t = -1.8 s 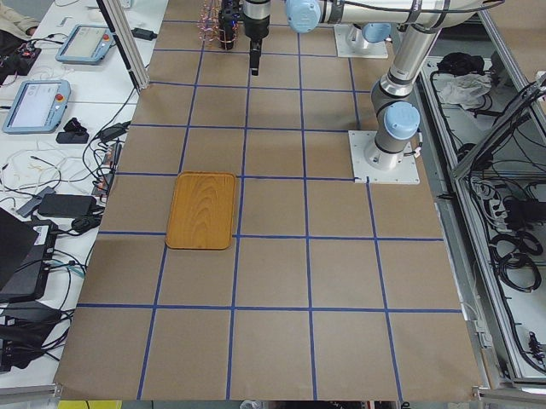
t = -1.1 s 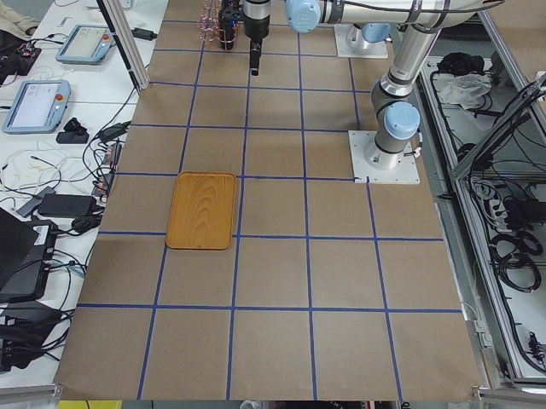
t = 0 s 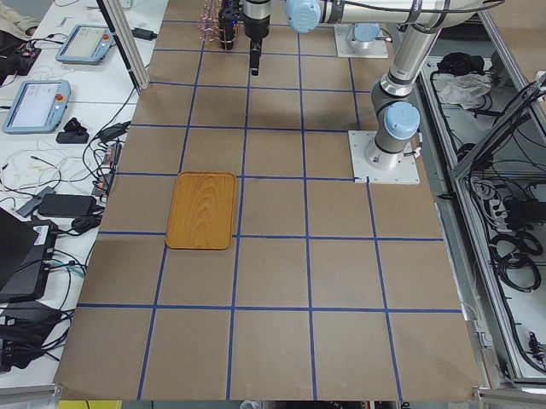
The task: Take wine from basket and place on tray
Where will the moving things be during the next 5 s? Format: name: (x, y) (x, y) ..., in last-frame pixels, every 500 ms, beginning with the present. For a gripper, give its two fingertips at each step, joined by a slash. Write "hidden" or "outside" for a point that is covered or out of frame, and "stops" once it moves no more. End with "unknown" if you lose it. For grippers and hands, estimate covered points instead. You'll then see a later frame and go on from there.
dark wine bottle: hidden hidden hidden hidden hidden hidden hidden (282, 42) (288, 65) (294, 88) (297, 96)
robot's left gripper: (255, 75)/(257, 58) (255, 75)/(257, 58) (255, 75)/(257, 58) (255, 75)/(257, 58) (255, 75)/(257, 58) (255, 77)/(256, 60) (255, 79)/(256, 62) (254, 84)/(254, 66) (251, 103)/(253, 83) (251, 119)/(253, 98) (251, 122)/(253, 101)
robot's right gripper: outside outside outside outside outside outside outside (283, 24)/(285, 20) (293, 55)/(296, 51) (300, 69)/(303, 64) (302, 78)/(305, 73)

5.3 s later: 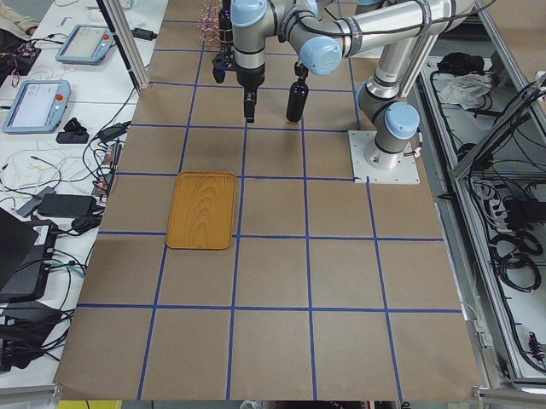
robot's left gripper: (251, 122)/(253, 101) (251, 122)/(253, 101) (250, 121)/(253, 101) (250, 121)/(253, 100) (249, 116)/(252, 96) (251, 94)/(252, 75) (269, 71)/(269, 53) (289, 81)/(288, 63) (295, 88)/(295, 71) (299, 92)/(299, 76) (300, 90)/(300, 80)
robot's right gripper: (302, 81)/(305, 76) (303, 84)/(306, 80) (303, 86)/(306, 81) (300, 85)/(308, 72) (295, 52)/(301, 39) (276, 5)/outside outside stops

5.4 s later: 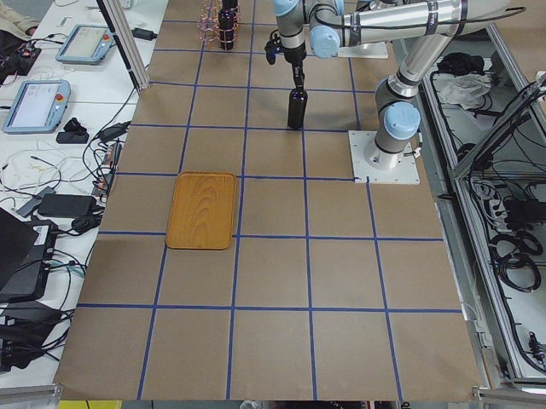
dark wine bottle: (298, 105) (279, 108) (260, 111) (241, 114) (221, 139) (210, 167) (201, 191) (199, 193) (196, 194) stops
robot's left gripper: (301, 89)/(301, 80) (299, 86)/(299, 80) (280, 76)/(280, 70) (244, 94)/(246, 87) (218, 129)/(221, 121) (209, 162)/(212, 154) (202, 175)/(206, 167) (202, 179)/(206, 169) (202, 177)/(211, 154) (221, 127)/(226, 105) (242, 81)/(243, 61)

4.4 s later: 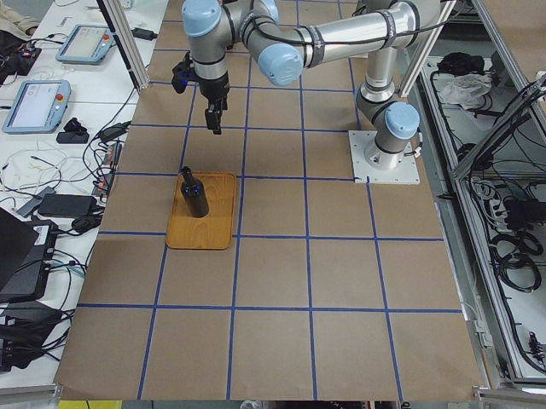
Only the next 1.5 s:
robot's left gripper: (218, 134)/(223, 112) (239, 86)/(241, 66) (257, 69)/(258, 50) (265, 68)/(267, 50)

